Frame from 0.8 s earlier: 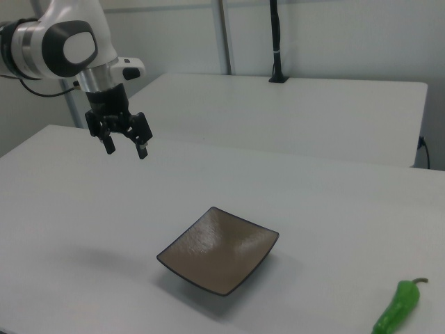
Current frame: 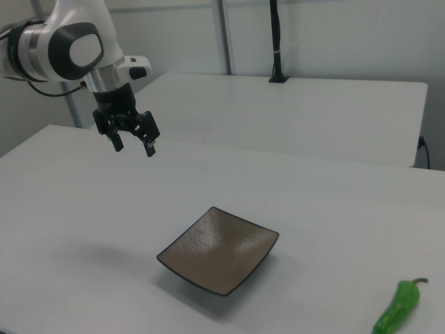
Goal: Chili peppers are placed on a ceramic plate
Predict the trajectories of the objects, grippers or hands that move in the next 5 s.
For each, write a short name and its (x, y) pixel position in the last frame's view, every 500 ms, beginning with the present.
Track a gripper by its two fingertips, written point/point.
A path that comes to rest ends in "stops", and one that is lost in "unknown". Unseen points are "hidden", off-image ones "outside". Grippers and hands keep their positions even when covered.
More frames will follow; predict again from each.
gripper: (151, 155)/(122, 150) (171, 158)/(143, 153) (221, 167)/(193, 162) (276, 178)/(245, 175) (317, 210)/(285, 204) (359, 246)/(324, 233) (387, 274)/(350, 255) (398, 297)/(360, 277) (409, 317)/(369, 296) (418, 324)/(378, 300) (411, 320)/(389, 307)

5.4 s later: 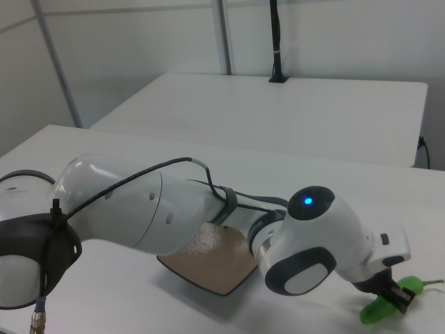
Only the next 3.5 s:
green chili pepper: (394, 299) (367, 266) (310, 238) (250, 217) (239, 229) (229, 241) (225, 246) (225, 246)
gripper: (407, 310)/(393, 303) (386, 276)/(373, 270) (322, 244)/(310, 238) (255, 221)/(244, 215) (225, 226)/(214, 219) (232, 229)/(203, 211) (210, 195)/(180, 179) (181, 166)/(149, 155)

